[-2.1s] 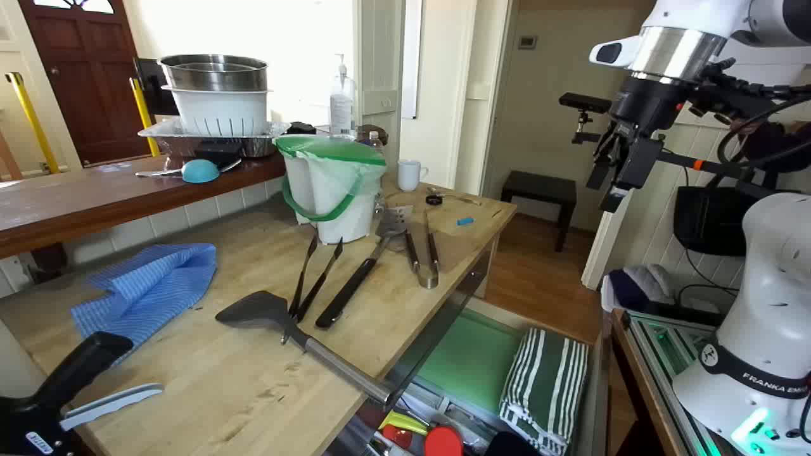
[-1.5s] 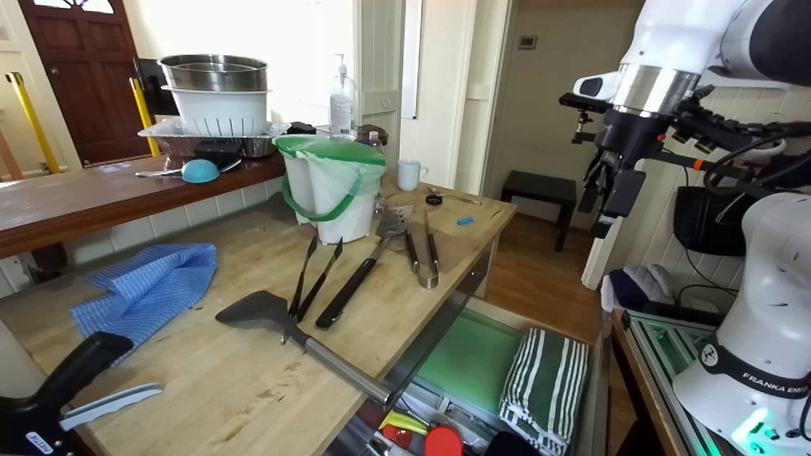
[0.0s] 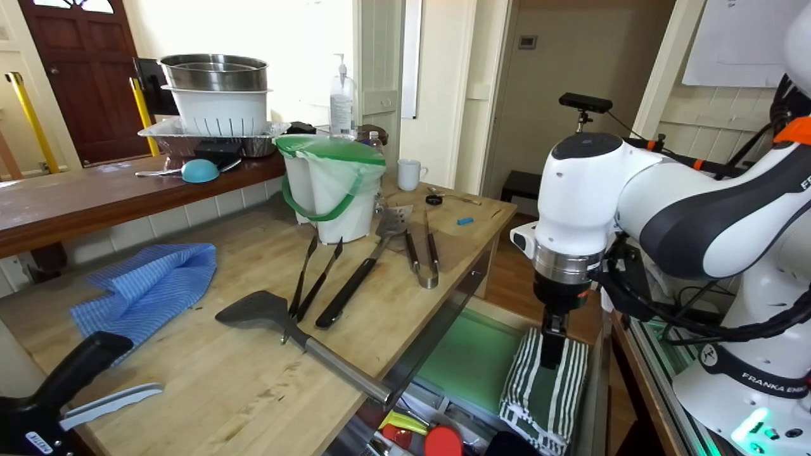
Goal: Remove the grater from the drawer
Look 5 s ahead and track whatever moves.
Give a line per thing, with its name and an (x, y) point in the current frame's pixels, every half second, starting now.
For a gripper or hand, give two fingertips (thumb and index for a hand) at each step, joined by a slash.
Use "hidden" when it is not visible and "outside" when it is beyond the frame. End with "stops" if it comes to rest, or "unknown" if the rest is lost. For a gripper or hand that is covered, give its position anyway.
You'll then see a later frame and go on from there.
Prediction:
gripper: (551, 324)/(547, 364) (534, 337)/(526, 374) (501, 367)/(477, 396) (483, 402)/(455, 436) (503, 439)/outside (474, 426)/outside (469, 451)/outside outside outside outside outside

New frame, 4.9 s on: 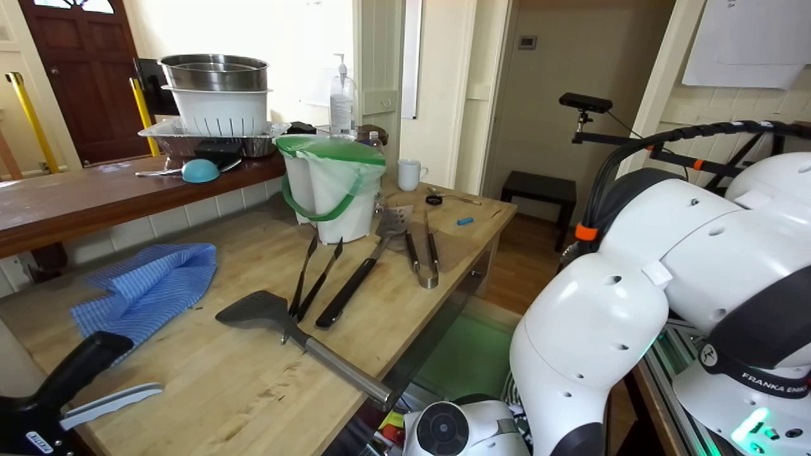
flat metal grater with white frame: hidden hidden hidden hidden (424, 438) (436, 453) (441, 455) hidden hidden hidden hidden
gripper: outside outside outside outside (474, 455)/outside (488, 452)/outside (477, 452)/outside (482, 452)/outside outside outside outside

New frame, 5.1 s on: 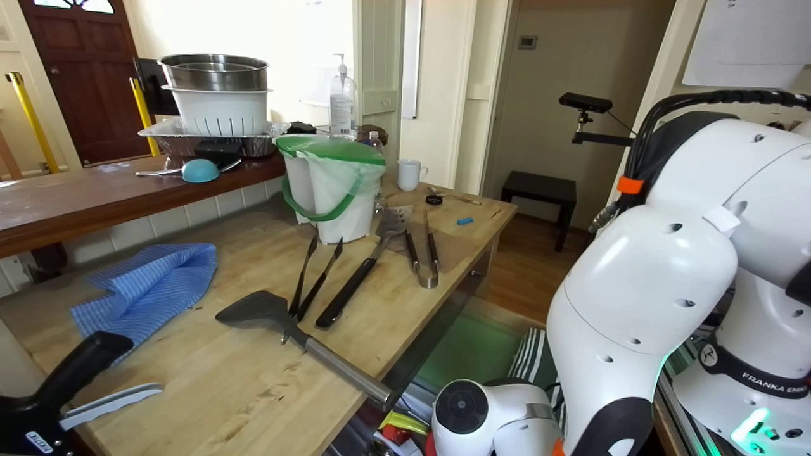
gripper: outside outside outside outside outside outside outside outside outside (455, 425)/(455, 425) (457, 428)/(457, 428)

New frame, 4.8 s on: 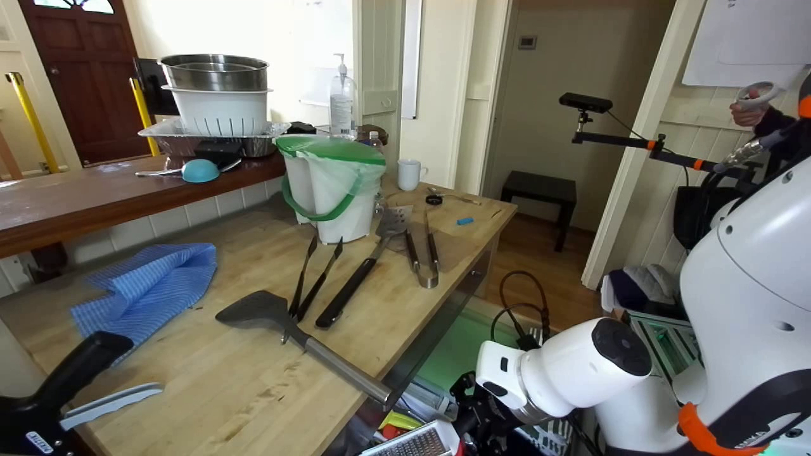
flat metal grater with white frame: (416, 447) hidden hidden hidden hidden hidden (383, 301) (377, 264) (371, 242) (374, 235) (372, 228)
human hand: (751, 91)/(732, 106) (767, 84)/(762, 98) (778, 49)/(792, 54) (770, 26)/(784, 27) (777, 40)/(784, 44) (789, 62)/(787, 71) (786, 70)/(776, 82) (762, 54)/(744, 70) (741, 47)/(717, 66) outside outside
gripper: (458, 426)/(458, 426) (453, 449)/(453, 449) outside outside (442, 439)/(442, 439) (431, 355)/(431, 355) (436, 329)/(436, 329) (427, 297)/(427, 297) (413, 268)/(413, 268) (418, 260)/(418, 260) (417, 258)/(417, 258)

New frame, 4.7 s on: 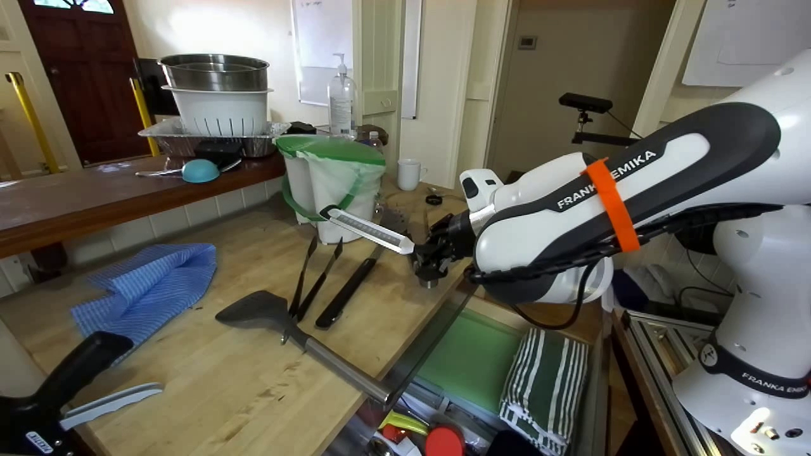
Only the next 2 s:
flat metal grater with white frame: (375, 233) (371, 225) (357, 224) (327, 234) (297, 243)
gripper: (418, 259)/(418, 259) (417, 253)/(417, 253) (399, 241)/(399, 241) (349, 227)/(349, 227) (350, 250)/(350, 250)

